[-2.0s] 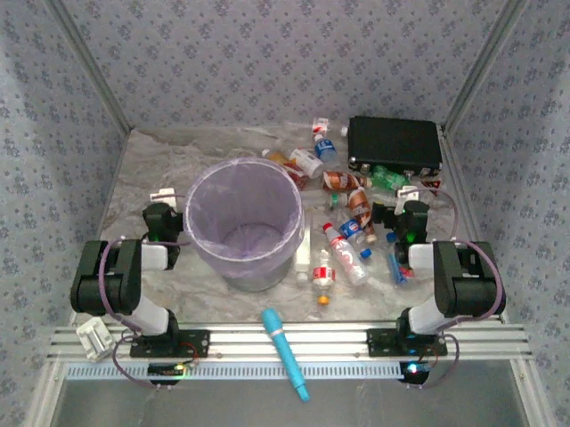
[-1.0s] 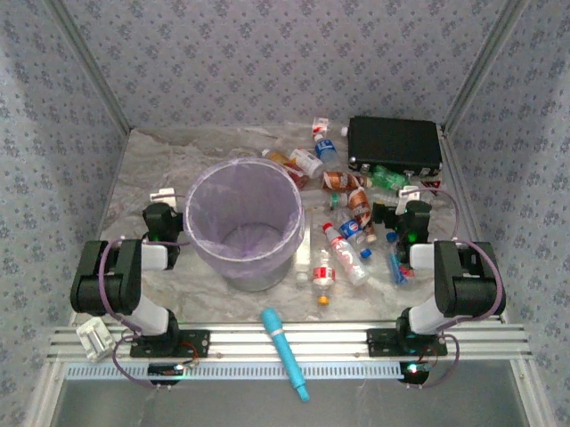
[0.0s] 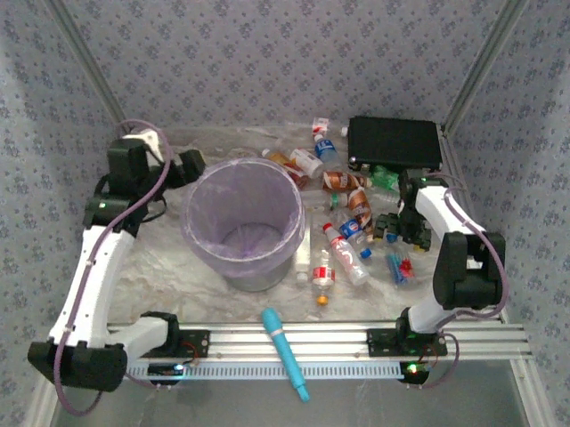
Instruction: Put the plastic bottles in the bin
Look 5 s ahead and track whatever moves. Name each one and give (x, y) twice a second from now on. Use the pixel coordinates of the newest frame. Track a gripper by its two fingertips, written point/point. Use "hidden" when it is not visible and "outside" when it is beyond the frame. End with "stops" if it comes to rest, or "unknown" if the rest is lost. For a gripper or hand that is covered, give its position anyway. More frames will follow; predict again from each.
blue-capped bottle with blue and red label: (399, 261) (392, 264) (398, 230) (316, 160) (264, 192) (260, 221) (256, 238) stops
left gripper: (204, 171)/(198, 153) (230, 196)/(228, 183) (227, 195)/(225, 182) (227, 195)/(225, 182) (225, 193)/(223, 180) stops
right gripper: (375, 238)/(420, 248) (379, 253)/(408, 258) (386, 220)/(412, 224) (302, 157)/(314, 146) (248, 193)/(260, 178) (244, 223)/(257, 207) (239, 231)/(258, 216) (239, 210)/(233, 192) (308, 190)/(304, 173) (325, 235)/(339, 223) (334, 253)/(354, 243)

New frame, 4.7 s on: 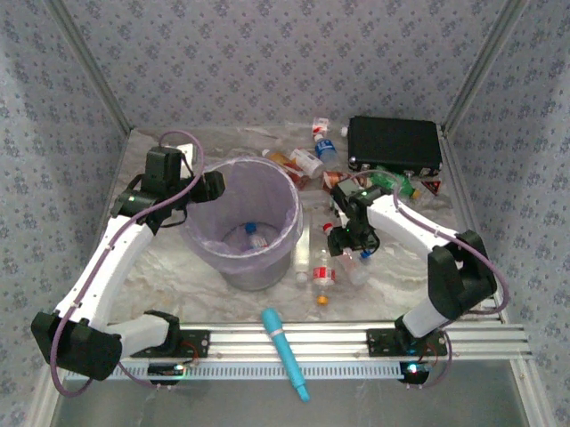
red-capped clear bottle: (346, 255) (348, 251) (348, 219) (292, 158) (263, 183) (256, 203) (252, 205) (245, 221) (237, 245) stops
left gripper: (224, 190)/(222, 178) (224, 190)/(222, 178) (224, 190)/(222, 177) (224, 188)/(222, 176) (225, 187)/(223, 174) (219, 182)/(217, 169) (210, 187)/(208, 175) stops
right gripper: (332, 254)/(353, 243) (335, 253)/(355, 243) (337, 225)/(356, 215) (287, 178)/(301, 165) (260, 201)/(275, 188) (252, 218)/(268, 205) (250, 222)/(265, 209) (246, 230)/(259, 216) (241, 241)/(252, 226) (278, 206)/(274, 189) (300, 234)/(306, 219)

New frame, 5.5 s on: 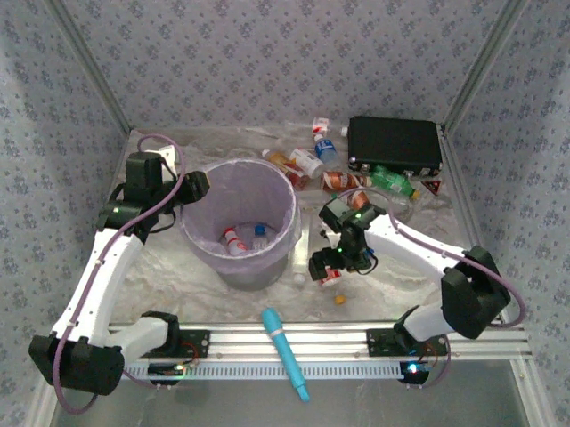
orange-capped bottle with red label: (330, 276) (330, 276) (335, 260) (338, 193) (271, 166) (268, 188) (265, 210) (263, 231) stops
right gripper: (314, 278)/(338, 266) (317, 279)/(339, 270) (323, 264)/(345, 257) (329, 204)/(348, 196) (266, 187)/(284, 178) (256, 205)/(273, 195) (247, 224)/(262, 211) (237, 243)/(250, 228) (269, 230)/(277, 214) (301, 218)/(304, 201) (310, 216)/(315, 206)

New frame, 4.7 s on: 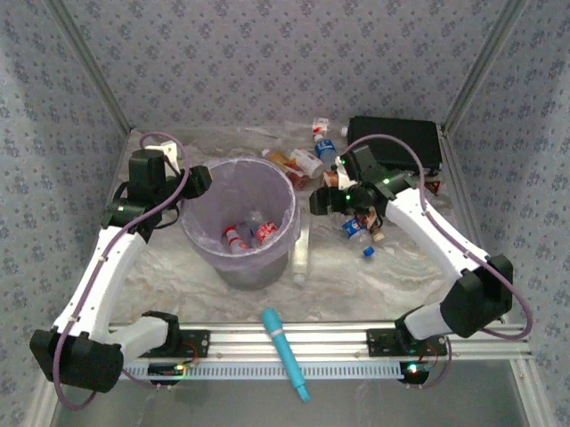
square clear bottle with cream label: (301, 248) (301, 249) (302, 250) (309, 246) (312, 213) (324, 184) (293, 182) (250, 186) (242, 219) (238, 228) (234, 231)
right gripper: (313, 213)/(314, 196) (307, 218)/(315, 212) (301, 224)/(316, 229) (302, 223)/(320, 225) (310, 198)/(328, 198) (324, 176)/(341, 175) (293, 178)/(309, 176) (250, 187)/(265, 181) (235, 214)/(252, 207) (239, 212)/(247, 202) (246, 202)/(243, 188)

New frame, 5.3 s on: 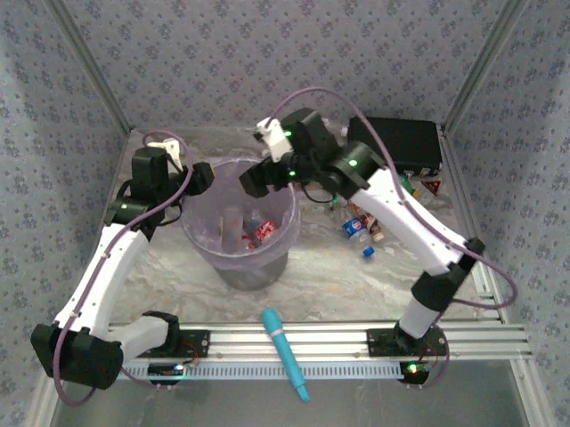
Pepsi bottle with blue cap: (354, 231) (354, 231) (354, 232) (352, 234) (350, 228) (345, 191) (339, 154) (308, 181) (277, 207) (246, 234) (247, 238)
right gripper: (251, 197)/(241, 180) (318, 198)/(315, 181) (335, 225)/(349, 213) (336, 241)/(361, 233) (333, 235)/(358, 227) (331, 201)/(353, 195) (328, 166)/(348, 162) (295, 191)/(314, 184) (262, 216)/(281, 207) (229, 240)/(247, 230) (240, 226)/(243, 212)

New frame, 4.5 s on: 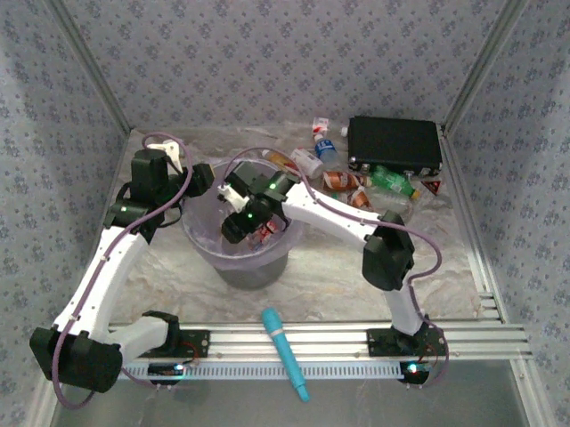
brown coffee bottle: (365, 213) (365, 213) (365, 213) (365, 213) (365, 213) (365, 213) (366, 210) (354, 184) (300, 155) (250, 186) (247, 214)
right gripper: (229, 240)/(247, 230) (240, 226)/(243, 212) (252, 211)/(239, 194) (328, 188)/(324, 171) (351, 204)/(362, 191) (349, 221)/(372, 211) (352, 217)/(374, 208) (341, 193)/(362, 184) (290, 175)/(310, 163) (241, 205)/(258, 191) (240, 229)/(256, 215)

